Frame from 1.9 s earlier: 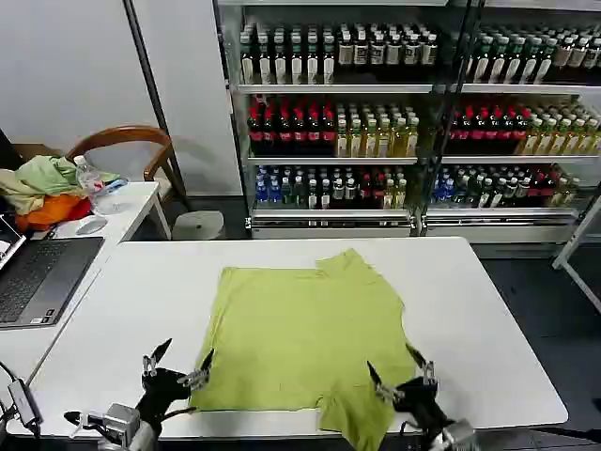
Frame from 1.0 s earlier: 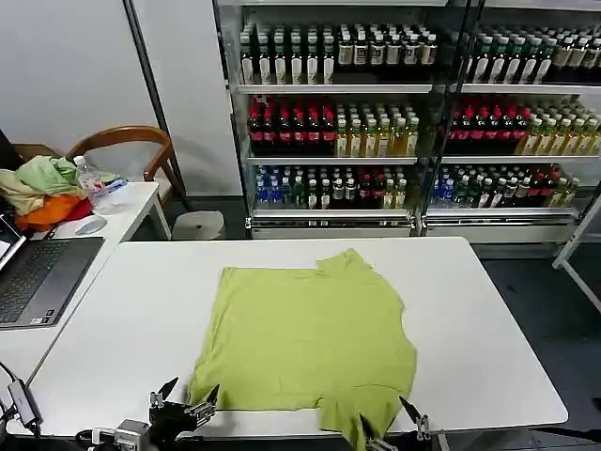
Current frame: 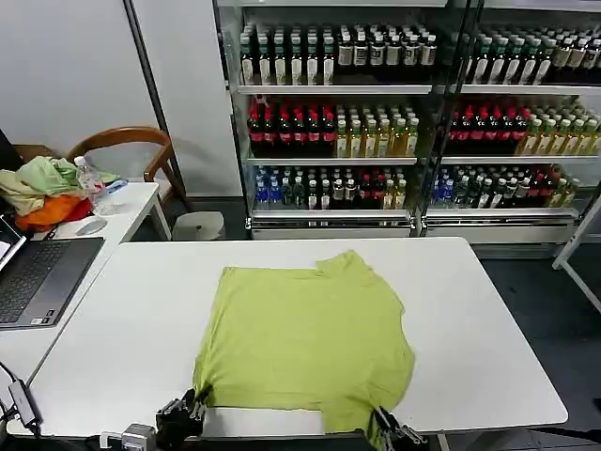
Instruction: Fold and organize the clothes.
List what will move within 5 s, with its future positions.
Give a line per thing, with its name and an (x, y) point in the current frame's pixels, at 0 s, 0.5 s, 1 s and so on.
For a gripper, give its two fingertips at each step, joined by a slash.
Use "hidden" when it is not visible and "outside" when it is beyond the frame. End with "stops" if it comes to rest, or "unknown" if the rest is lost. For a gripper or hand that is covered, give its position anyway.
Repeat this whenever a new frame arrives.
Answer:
lime green t-shirt: (310, 340) (310, 342) (306, 342) (307, 321) (308, 316) (308, 315) (308, 315) (308, 315) (308, 316) (306, 330) (303, 345)
robot's left gripper: (207, 392)/(209, 392) (205, 397)/(207, 398) (194, 382)/(195, 382) (204, 349)/(206, 349) (217, 328)/(218, 328) (204, 320)/(232, 324) (197, 327)/(227, 332) (212, 343)/(214, 343) (216, 347)/(218, 347) (216, 359)/(217, 359) (201, 386)/(203, 387)
robot's right gripper: (377, 411)/(377, 411) (373, 423)/(373, 423) (382, 376)/(382, 376) (379, 335)/(379, 335) (374, 322)/(374, 322) (362, 322)/(390, 313) (369, 335)/(399, 326) (386, 352)/(386, 352) (387, 355)/(387, 355) (388, 365)/(388, 365) (386, 390)/(386, 390)

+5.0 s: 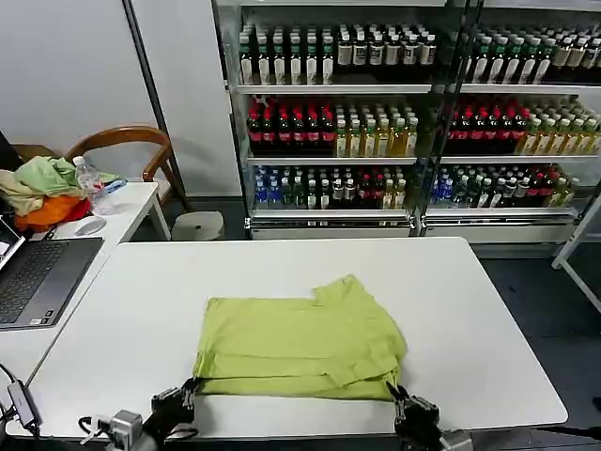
lime green t-shirt: (303, 345) (303, 354) (303, 358) (303, 358) (303, 358) (303, 357) (301, 356) (300, 356) (299, 356) (298, 360) (297, 368)
robot's left gripper: (201, 386)/(203, 387) (182, 393)/(214, 401) (177, 351)/(210, 359) (187, 319)/(217, 326) (192, 305)/(220, 310) (193, 307)/(219, 311) (208, 313)/(209, 313) (212, 313)/(214, 313) (210, 310)/(212, 310) (205, 321)/(207, 321) (203, 340)/(205, 340)
robot's right gripper: (386, 390)/(386, 390) (377, 395)/(410, 380) (388, 339)/(422, 328) (367, 294)/(397, 287) (343, 282)/(369, 277) (329, 288)/(354, 283) (339, 286)/(339, 286) (341, 283)/(341, 283) (353, 283)/(353, 283) (357, 302)/(357, 302) (365, 317)/(365, 317)

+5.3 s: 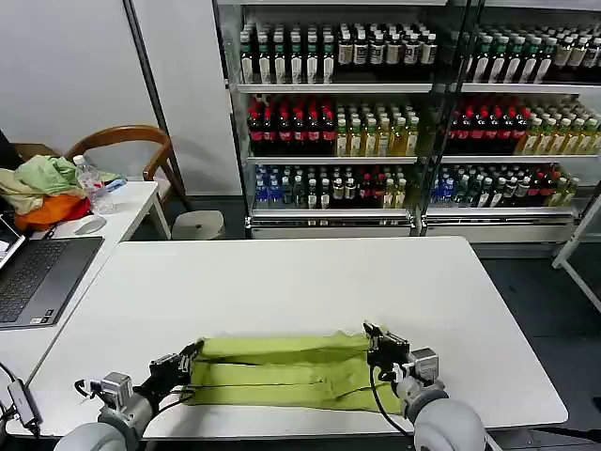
lime green t-shirt: (298, 371) (298, 372) (298, 373) (299, 373) (299, 373) (297, 373) (262, 369) (221, 365) (235, 366) (247, 366) (255, 365)
robot's left gripper: (202, 345)/(204, 345) (202, 351)/(203, 351) (185, 347)/(215, 352) (185, 352)/(217, 351) (203, 363)/(205, 362) (207, 365)/(208, 364) (169, 355)/(171, 355) (111, 335)/(113, 335) (204, 337)/(206, 338) (262, 348)/(264, 348) (264, 336)/(296, 348)
robot's right gripper: (364, 326)/(364, 326) (366, 336)/(366, 336) (354, 343)/(386, 334) (367, 331)/(402, 323) (372, 326)/(407, 317) (372, 324)/(408, 315) (378, 319)/(414, 310) (378, 316)/(413, 308) (383, 316)/(419, 307) (386, 315)/(422, 307) (388, 315)/(424, 307)

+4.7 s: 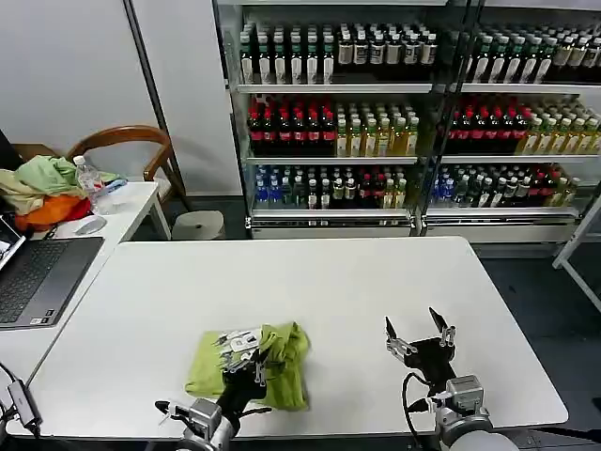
lime green t-shirt: (250, 366) (258, 365) (259, 365) (259, 365) (259, 365) (260, 365) (233, 358) (150, 343) (133, 343) (182, 347) (223, 343)
robot's left gripper: (270, 347)/(272, 347) (270, 335)/(302, 347) (249, 315)/(282, 325) (198, 337)/(229, 339) (214, 351)/(216, 351) (224, 353)/(225, 353) (209, 341)/(210, 341) (112, 319)/(114, 319) (109, 303)/(111, 303) (225, 322)/(227, 323) (251, 313)/(285, 324)
robot's right gripper: (386, 315)/(422, 307) (388, 314)/(425, 306) (384, 313)/(420, 304) (384, 311)/(421, 302) (385, 310)/(421, 301) (386, 310)/(422, 301) (383, 308)/(420, 299) (380, 307)/(416, 298) (383, 308)/(419, 298) (385, 309)/(421, 299) (389, 301)/(426, 291)

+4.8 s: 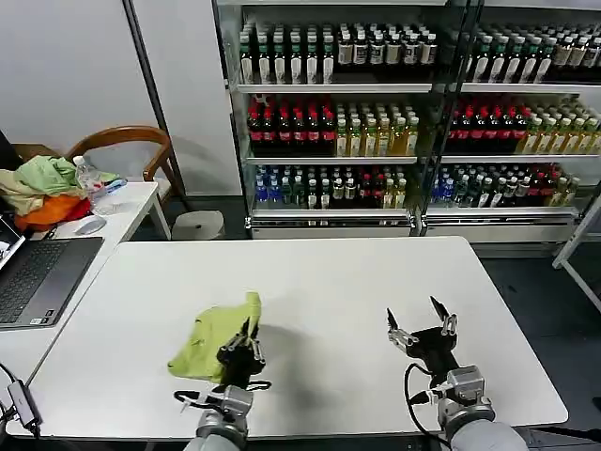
lime green t-shirt: (218, 342) (231, 343) (243, 345) (254, 345) (256, 344) (259, 342) (271, 336) (298, 325) (312, 321) (320, 319) (320, 319)
robot's left gripper: (244, 317)/(264, 325) (269, 304)/(303, 313) (209, 281)/(244, 287) (156, 286)/(193, 289) (147, 292)/(184, 294) (145, 297)/(182, 299) (145, 300)/(182, 301) (151, 301)/(188, 301) (151, 302)/(187, 303) (153, 299)/(190, 301) (157, 298)/(194, 301)
robot's right gripper: (387, 305)/(423, 295) (388, 296)/(424, 286) (359, 310)/(393, 301) (305, 339)/(335, 330) (299, 346)/(299, 346) (294, 342)/(294, 342) (310, 318)/(310, 318) (337, 309)/(337, 309) (338, 308)/(367, 304) (358, 298)/(388, 294) (390, 271)/(421, 267)

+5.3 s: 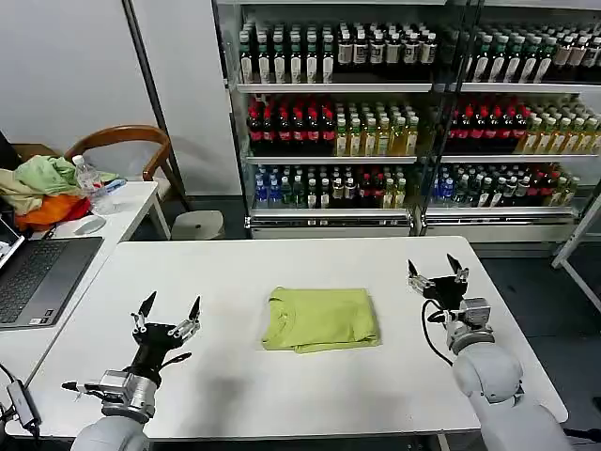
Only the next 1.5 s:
robot's left gripper: (161, 295)/(198, 299) (170, 278)/(207, 286) (172, 262)/(209, 273) (181, 262)/(216, 273)
robot's right gripper: (407, 259)/(440, 253) (427, 257)/(461, 251) (434, 255)/(469, 248) (429, 257)/(464, 248)

